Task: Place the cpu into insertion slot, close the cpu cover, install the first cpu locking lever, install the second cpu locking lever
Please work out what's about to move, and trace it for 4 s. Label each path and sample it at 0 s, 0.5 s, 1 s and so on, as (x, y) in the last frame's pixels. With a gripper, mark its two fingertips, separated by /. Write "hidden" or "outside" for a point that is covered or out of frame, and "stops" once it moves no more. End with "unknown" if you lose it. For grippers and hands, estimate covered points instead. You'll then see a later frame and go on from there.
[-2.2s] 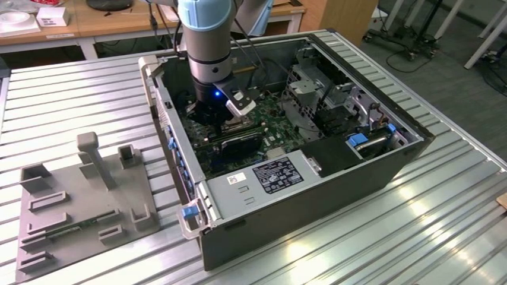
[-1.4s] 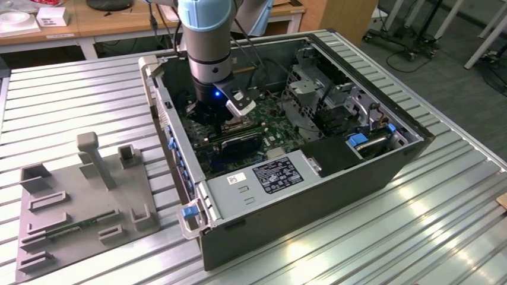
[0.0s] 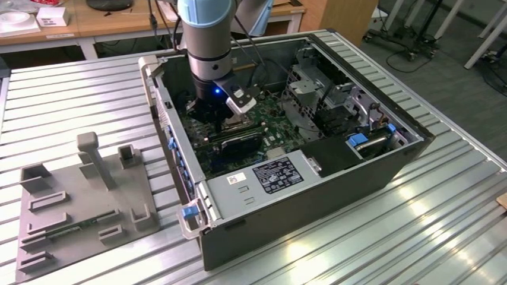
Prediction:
gripper: (220, 131)/(220, 131) (220, 131)/(220, 131) (220, 129)/(220, 129) (220, 128)/(220, 128) (222, 127)/(222, 127) (226, 125)/(226, 126) (228, 123)/(228, 123) (229, 120)/(228, 120) (233, 118)/(233, 118)

